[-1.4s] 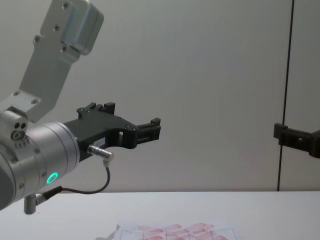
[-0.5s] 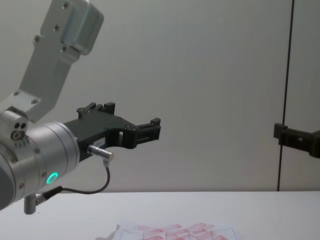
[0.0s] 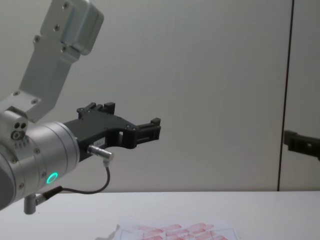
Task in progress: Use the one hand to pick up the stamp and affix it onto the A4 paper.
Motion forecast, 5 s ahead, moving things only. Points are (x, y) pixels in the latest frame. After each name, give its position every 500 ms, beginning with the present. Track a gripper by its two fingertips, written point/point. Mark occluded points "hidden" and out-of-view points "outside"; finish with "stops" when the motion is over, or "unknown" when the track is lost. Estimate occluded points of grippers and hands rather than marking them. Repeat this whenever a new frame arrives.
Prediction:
wooden stamp: hidden hidden hidden hidden hidden hidden hidden hidden hidden (314, 199) (295, 197)
right gripper: (287, 136)/(319, 127) outside outside outside (318, 236)/(319, 225) outside outside outside outside (311, 197)/(319, 193) (289, 196)/(300, 192)

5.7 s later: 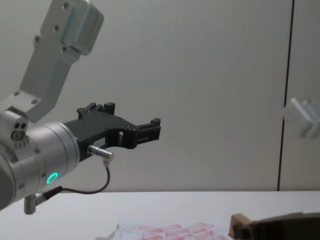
wooden stamp: (242, 230) (226, 235) (217, 239) hidden hidden (212, 238) (230, 226) (259, 206) (285, 201) (305, 217) (317, 230)
paper with red marks: (176, 233) (176, 233) (176, 234) (174, 235) (172, 236) (170, 233) (170, 232) (171, 233) stops
right gripper: (237, 231)/(249, 226) (222, 237)/(234, 235) (213, 239)/(226, 239) outside outside (207, 239)/(220, 239) (224, 228)/(237, 226) (252, 208)/(265, 204) (278, 204)/(289, 198) (302, 222)/(308, 217) (314, 232)/(319, 226)

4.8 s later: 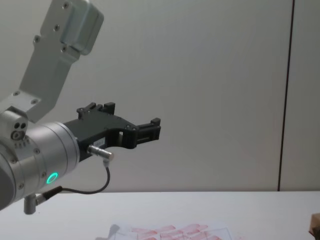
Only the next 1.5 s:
wooden stamp: (317, 227) (318, 234) stops
right gripper: (316, 233)/(319, 229) (311, 229)/(319, 221) (306, 213)/(319, 203) (305, 193)/(319, 182)

